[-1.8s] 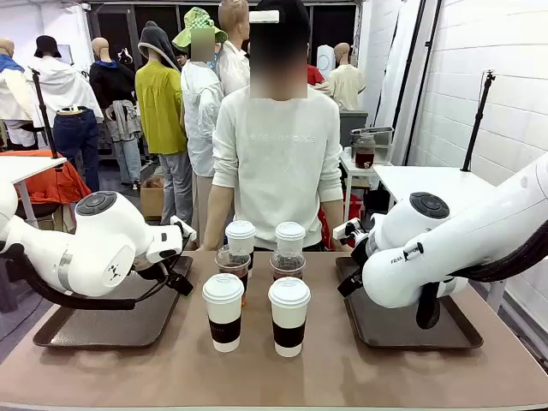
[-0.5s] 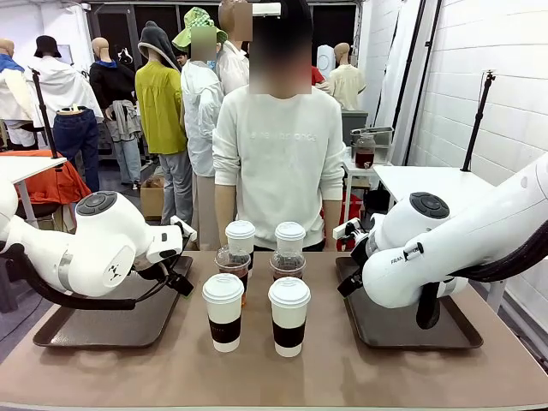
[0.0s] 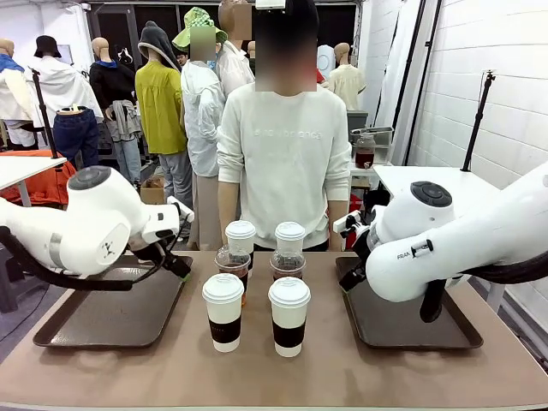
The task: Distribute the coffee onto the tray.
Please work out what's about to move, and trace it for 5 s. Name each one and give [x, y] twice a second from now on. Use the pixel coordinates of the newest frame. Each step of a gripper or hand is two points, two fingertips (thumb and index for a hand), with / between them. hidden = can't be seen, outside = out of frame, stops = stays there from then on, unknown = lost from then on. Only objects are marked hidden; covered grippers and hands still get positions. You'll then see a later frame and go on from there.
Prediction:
hand on the left: [233, 255]/[227, 268] [234, 255]/[228, 268] [236, 255]/[230, 268] [238, 255]/[231, 268] [240, 255]/[233, 268] [241, 255]/[235, 268] [244, 252]/[237, 265] [246, 238]/[237, 249] [250, 211]/[233, 217] [264, 214]/[230, 219] [259, 220]/[229, 226]
robot's left gripper: [184, 280]/[160, 264] [182, 253]/[157, 237] [181, 242]/[155, 228] [181, 243]/[155, 229] [181, 231]/[155, 218] [173, 214]/[155, 201] stops
robot's right gripper: [369, 273]/[345, 289] [382, 253]/[354, 271] [392, 247]/[359, 267] [390, 248]/[358, 268] [386, 234]/[353, 249] [380, 216]/[351, 229] [377, 204]/[354, 217] [373, 207]/[353, 220] stops

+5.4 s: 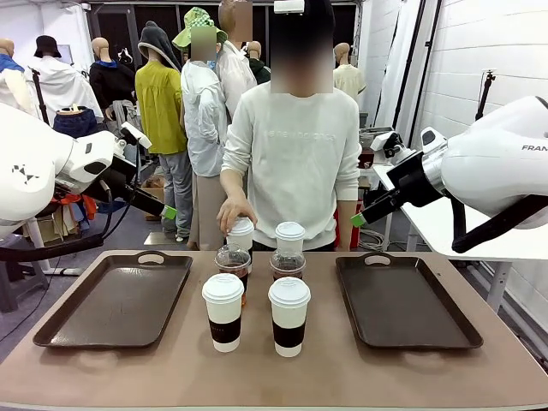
white paper cup with black sleeve: [240, 246] [226, 226] [202, 218] [163, 218] [125, 231] [115, 244] stops
hand on the left: [255, 224]/[229, 231] [241, 203]/[213, 208] [217, 192]/[188, 197] [177, 194]/[148, 198] [139, 211]/[110, 212] [129, 226]/[94, 224] [159, 228]/[123, 226] [265, 225]/[254, 232] [237, 250]/[228, 260] [243, 250]/[235, 262] [247, 251]/[239, 262]
hand on the right: [337, 260]/[342, 272] [338, 260]/[343, 272] [338, 260]/[343, 272] [338, 260]/[343, 272] [338, 259]/[343, 271] [337, 257]/[343, 270] [338, 257]/[344, 270] [341, 258]/[346, 271] [349, 261]/[354, 273] [347, 260]/[352, 272] [342, 258]/[347, 270]
robot's right gripper: [374, 209]/[354, 221] [374, 209]/[354, 221] [374, 201]/[358, 215] [357, 201]/[351, 217] [350, 217]/[349, 231] [351, 216]/[350, 231] [351, 225]/[350, 240] [348, 246]/[351, 265] [341, 256]/[343, 272] [341, 256]/[342, 272] [327, 259]/[326, 277]

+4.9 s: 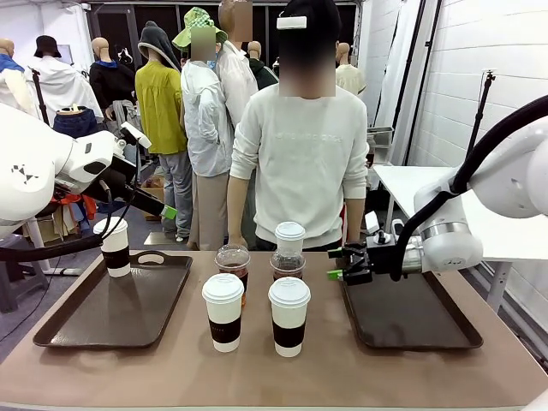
white paper cup with black sleeve: [289, 251] [289, 251] [289, 251] [289, 251] [276, 241] [253, 224] [201, 218] [138, 243] [98, 261] stops
clear plastic cup of iced coffee: [288, 279] [288, 279] [288, 279] [288, 279] [288, 279] [288, 279] [288, 279] [287, 279] [286, 279] [296, 263] [307, 247]
hand on the left: [246, 251]/[238, 263] [251, 249]/[242, 259] [285, 213]/[278, 220] [303, 221]/[290, 233] [289, 215]/[281, 225] [264, 196]/[255, 207] [218, 187]/[192, 199] [152, 218]/[119, 219] [108, 244]/[72, 238] [179, 227]/[156, 228] [249, 211]/[241, 218]
hand on the right: [344, 259]/[349, 271] [332, 257]/[337, 270] [332, 257]/[337, 270] [332, 257]/[337, 270] [332, 257]/[337, 270] [332, 258]/[337, 270] [331, 258]/[337, 271] [330, 257]/[336, 270] [330, 255]/[335, 268] [335, 256]/[340, 269] [340, 257]/[345, 270]
robot's right gripper: [330, 255]/[329, 274] [321, 269]/[320, 288] [311, 271]/[309, 290] [304, 269]/[304, 287] [303, 271]/[302, 290] [297, 274]/[297, 292] [292, 274]/[292, 291] [287, 275]/[287, 292] [283, 277]/[283, 290] [283, 276]/[283, 287] [303, 245]/[305, 254]

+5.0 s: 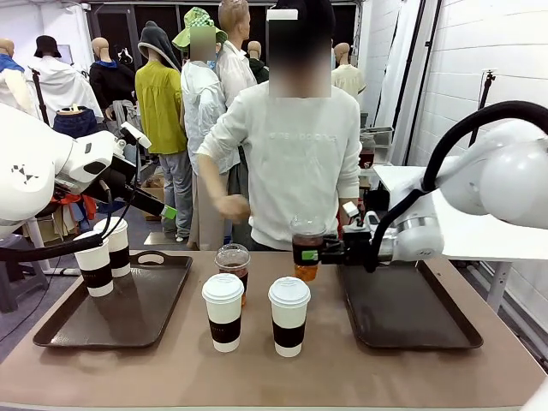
white paper cup with black sleeve: [289, 316] [289, 316] [289, 316] [289, 316] [289, 316] [289, 316] [289, 316] [290, 315] [293, 275] [263, 228] [196, 222]
clear plastic cup of iced coffee: [307, 247] [334, 247] [334, 248] [347, 244] [360, 240] [366, 244] [367, 252] stops
hand on the left: [249, 211]/[241, 218] [247, 248]/[238, 259] [251, 249]/[242, 260] [250, 248]/[242, 259] [249, 247]/[241, 259] [258, 231]/[253, 243] [297, 230]/[284, 239] [307, 266]/[290, 286] [310, 239]/[297, 259] [276, 196]/[261, 213] [210, 196]/[187, 203]
hand on the right: [340, 257]/[345, 270] [348, 259]/[353, 271] [348, 259]/[353, 272] [343, 257]/[348, 270] [338, 254]/[343, 267] [333, 253]/[338, 266] [330, 251]/[336, 263] [332, 248]/[336, 260] [332, 248]/[337, 260] [334, 251]/[339, 262] [337, 252]/[342, 264]
robot's right gripper: [303, 245]/[305, 254] [327, 245]/[332, 255] [327, 247]/[332, 256] [335, 243]/[340, 254] [354, 239]/[358, 249] [360, 243]/[363, 253] [362, 250]/[365, 260] [362, 251]/[364, 260] [361, 252]/[363, 262] [363, 251]/[365, 262] [368, 250]/[369, 262]

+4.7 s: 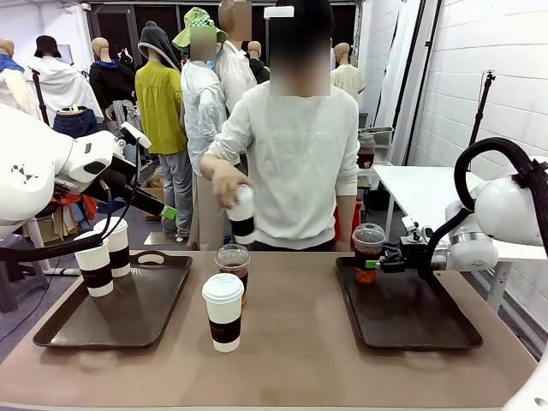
white paper cup with black sleeve: [241, 214] [166, 227] [159, 236] [152, 245] [149, 249] stops
hand on the left: [253, 185]/[235, 203] [181, 204]/[154, 204] [219, 207]/[197, 212] [257, 211]/[239, 219] [284, 210]/[273, 219] [297, 209]/[293, 217] [281, 221]/[276, 231] [256, 237]/[250, 249] [240, 247]/[233, 259] [237, 246]/[230, 258] [236, 244]/[229, 256]
hand on the right: [336, 252]/[341, 264] [338, 253]/[343, 265] [344, 253]/[349, 265] [350, 254]/[355, 266] [351, 257]/[356, 268] [347, 259]/[353, 271] [338, 256]/[343, 268] [328, 252]/[333, 264] [324, 239]/[329, 251] [310, 192]/[312, 209] [288, 209]/[292, 224]
robot's right gripper: [365, 251]/[367, 263] [371, 249]/[372, 261] [381, 251]/[382, 262] [382, 253]/[383, 264] [383, 253]/[383, 264] [389, 254]/[389, 265] [393, 256]/[395, 267] [384, 269]/[391, 278] [370, 280]/[379, 291] [354, 290]/[363, 307] [352, 292]/[361, 309]

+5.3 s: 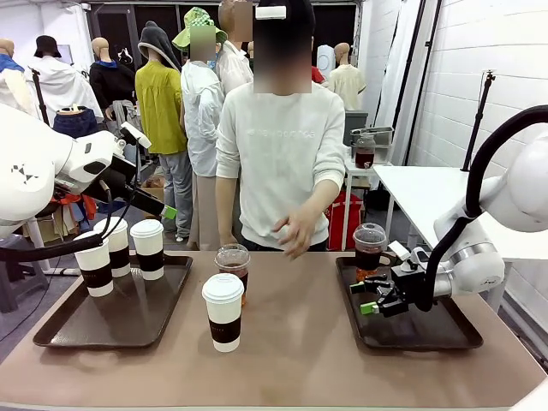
white paper cup with black sleeve: [223, 312] [223, 312] [223, 312] [228, 308] [259, 237] [267, 187] [237, 203] [181, 201] [142, 248] [133, 260] [133, 261]
hand on the left: [236, 242]/[229, 254] [235, 237]/[228, 246] [235, 235]/[228, 245] [235, 233]/[229, 243] [243, 203]/[236, 220] [258, 163]/[250, 179] [247, 174]/[232, 193] [200, 170]/[168, 178] [158, 221]/[125, 224] [150, 238]/[112, 244] [149, 241]/[112, 248]
hand on the right: [274, 229]/[280, 243] [234, 269]/[239, 293] [233, 275]/[225, 315] [237, 271]/[230, 307] [268, 203]/[261, 228] [272, 168]/[268, 182] [246, 188]/[247, 203] [308, 212]/[312, 223] [333, 236]/[338, 248] [336, 238]/[341, 251] [339, 240]/[344, 253]
robot's right gripper: [351, 291]/[361, 309] [322, 285]/[327, 302] [303, 279]/[305, 298] [324, 278]/[328, 297] [330, 276]/[334, 295] [329, 276]/[334, 295] [320, 272]/[322, 290] [293, 273]/[291, 290] [276, 271]/[275, 287] stops

